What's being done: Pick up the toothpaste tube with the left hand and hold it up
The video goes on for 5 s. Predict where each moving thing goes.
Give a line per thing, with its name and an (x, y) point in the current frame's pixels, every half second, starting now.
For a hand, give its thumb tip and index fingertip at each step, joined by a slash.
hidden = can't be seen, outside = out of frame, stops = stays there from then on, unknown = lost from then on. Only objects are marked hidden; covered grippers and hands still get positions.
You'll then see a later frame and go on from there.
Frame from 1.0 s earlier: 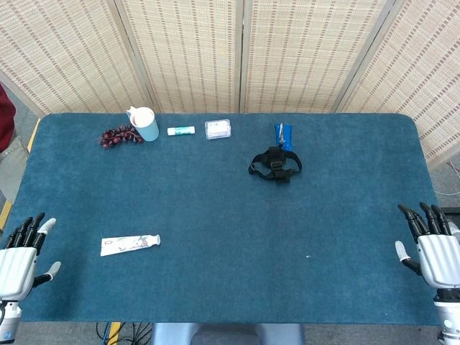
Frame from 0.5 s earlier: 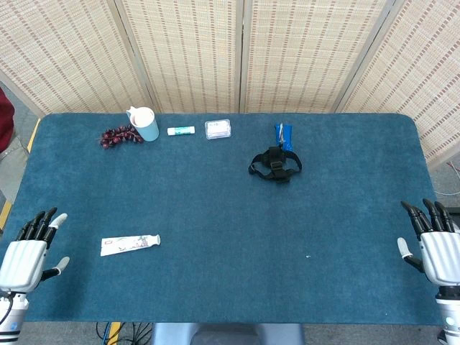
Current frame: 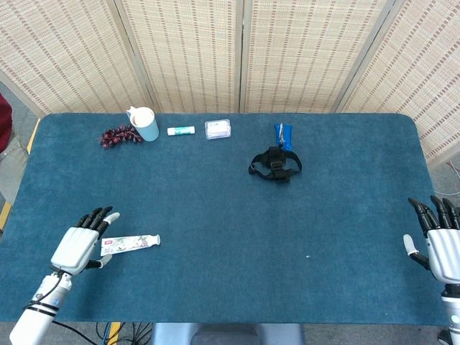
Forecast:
white toothpaste tube: (129, 244) (129, 244) (129, 244) (128, 240) (128, 238) (128, 238) (128, 238) (130, 235) (137, 230) (157, 225) (175, 221)
left robot hand: (111, 256)/(119, 214) (123, 254)/(131, 222) (129, 252)/(135, 227) (129, 250)/(134, 228) (130, 249)/(135, 228) (131, 246)/(136, 229) (132, 244)/(136, 230) (134, 240)/(136, 229) (139, 235)/(141, 224) (159, 230)/(163, 219) (176, 226)/(180, 214)
right robot hand: (406, 235)/(409, 198) (410, 237)/(413, 199) (413, 238)/(417, 201) (414, 239)/(418, 202) (416, 240)/(421, 203) (418, 240)/(423, 203) (418, 240)/(422, 203) (409, 239)/(412, 203) (381, 232)/(375, 197) (315, 226)/(297, 201) (258, 229)/(238, 216)

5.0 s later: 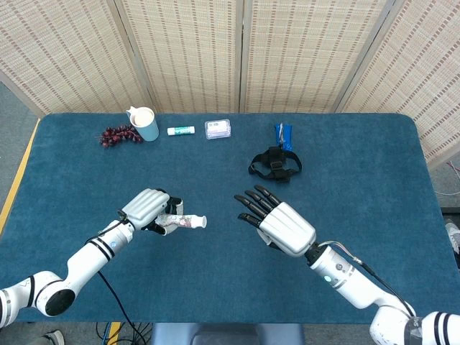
white toothpaste tube: (175, 221) (180, 217) (182, 217) (181, 217) (179, 217) (179, 217) (180, 218) (180, 220) (178, 221) (179, 229) (180, 226)
left robot hand: (176, 226)/(180, 214) (183, 222)/(186, 210) (185, 222)/(188, 210) (185, 221)/(189, 209) (184, 221)/(186, 209) (183, 221)/(185, 209) (185, 222)/(186, 210) (186, 223)/(188, 212) (185, 225)/(186, 214) (185, 232)/(187, 222) (179, 229)/(185, 219)
right robot hand: (258, 229)/(238, 216) (234, 231)/(216, 218) (226, 229)/(208, 216) (227, 228)/(209, 215) (229, 225)/(212, 212) (232, 223)/(215, 210) (233, 221)/(218, 208) (232, 220)/(216, 207) (236, 216)/(220, 203) (269, 206)/(252, 190) (297, 201)/(283, 184)

